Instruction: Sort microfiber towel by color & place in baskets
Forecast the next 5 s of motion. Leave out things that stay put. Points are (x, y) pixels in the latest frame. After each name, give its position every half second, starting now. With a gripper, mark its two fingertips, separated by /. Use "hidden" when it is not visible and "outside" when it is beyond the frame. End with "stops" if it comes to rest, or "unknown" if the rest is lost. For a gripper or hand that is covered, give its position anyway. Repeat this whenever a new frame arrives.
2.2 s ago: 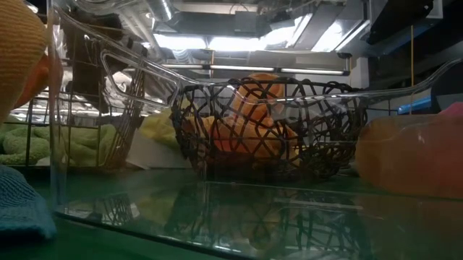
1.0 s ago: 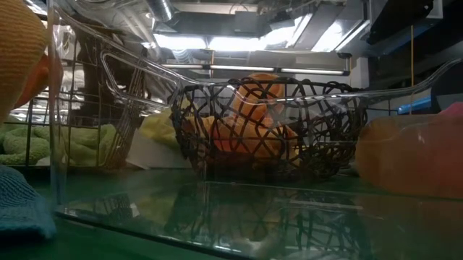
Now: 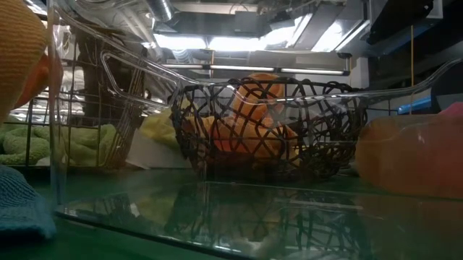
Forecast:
white towel with blue trim: hidden hidden hidden (111, 117) (134, 89) (148, 74) (160, 69) (173, 67) (185, 74) (192, 74) (219, 57)
left gripper: (110, 137)/(117, 137) (110, 135)/(116, 135) (110, 127)/(116, 127) (115, 96)/(121, 96) (146, 20)/(152, 20) outside outside outside outside outside outside
right gripper: (367, 43)/(376, 40) (367, 43)/(376, 40) (367, 43)/(376, 40) (367, 43)/(376, 40) (344, 32)/(353, 30) outside outside (198, 5)/(215, 14) (195, 11)/(211, 17) (199, 14)/(213, 12) outside

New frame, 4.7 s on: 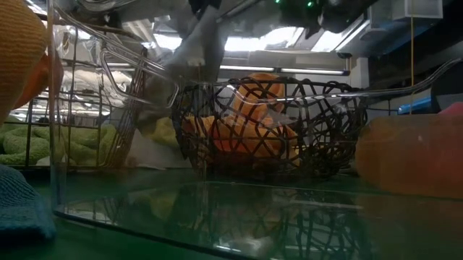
white towel with blue trim: (192, 71) (237, 48) (282, 28) (386, 31) (448, 30) (351, 64) (309, 108) (328, 130) (331, 138) (333, 139) (333, 141)

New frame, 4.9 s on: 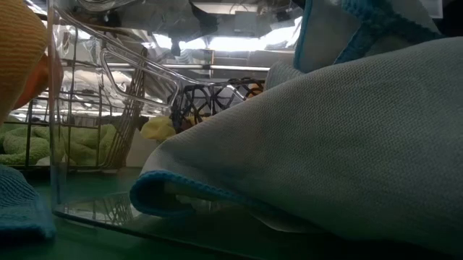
green towel: hidden hidden hidden hidden hidden hidden hidden hidden (281, 43) (254, 46) (238, 47)
left gripper: (176, 55)/(216, 25) (176, 55)/(216, 25) outside outside outside outside outside outside outside outside (195, 36)/(223, 13)
right gripper: outside outside outside outside (343, 89)/(360, 89) (342, 82)/(354, 82) (340, 76)/(347, 76) outside outside outside (247, 1)/(256, 1)

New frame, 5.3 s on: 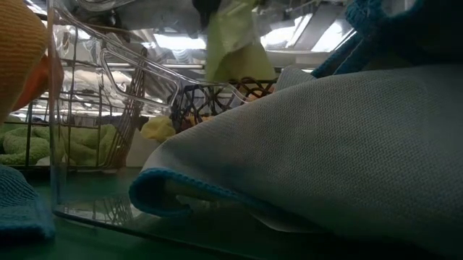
green towel: (236, 47) (231, 42) (184, 23) (109, 57) (67, 82) (72, 92) (73, 101) (74, 105) stops
left gripper: (197, 36)/(221, 14) (201, 13)/(208, 7) outside outside (72, 32)/(79, 32) (70, 59)/(80, 55) (68, 79)/(83, 73) (69, 84)/(87, 80) (67, 84)/(87, 82) (67, 84)/(87, 82) (65, 84)/(91, 85)
right gripper: (246, 3)/(258, 4) (246, 3)/(262, 9) outside outside (307, 67)/(330, 57) (313, 85)/(338, 82) (334, 105)/(357, 101) (346, 118)/(368, 116) (351, 127)/(369, 126) (354, 131)/(366, 130) (356, 131)/(363, 131)

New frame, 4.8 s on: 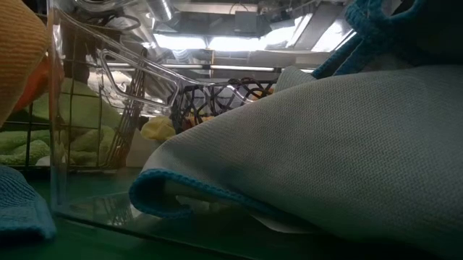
yellow towel: hidden hidden hidden (324, 83) (314, 57) (274, 51) (255, 49) (238, 43) stops
left gripper: (67, 84)/(87, 82) (64, 84)/(97, 90) (86, 71)/(125, 68) (131, 47)/(162, 33) (158, 29)/(184, 15) (195, 21)/(223, 5) (205, 27)/(233, 9) (203, 17)/(223, 7) (202, 13)/(219, 5) (201, 11)/(216, 4) (204, 18)/(219, 7)
right gripper: (356, 131)/(363, 131) (356, 130)/(363, 130) (352, 109)/(359, 109) (336, 64)/(344, 64) outside outside outside outside outside outside outside

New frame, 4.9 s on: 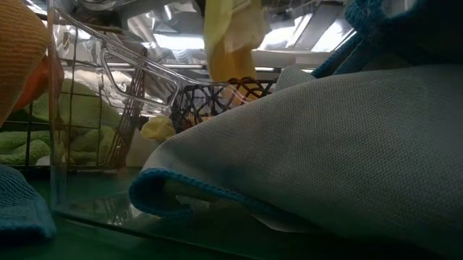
yellow towel: (234, 40) (247, 40) (255, 51) (237, 52) (229, 51) (227, 51) (206, 41) (193, 72) (182, 100) (179, 110) (176, 120)
left gripper: (204, 18)/(218, 7) (205, 19)/(221, 6) (204, 23)/(221, 4) (200, 13)/(215, 4) (199, 7)/(208, 3) outside outside (189, 27)/(200, 26) (158, 66)/(178, 70) (152, 87)/(173, 87) (146, 109)/(167, 104)

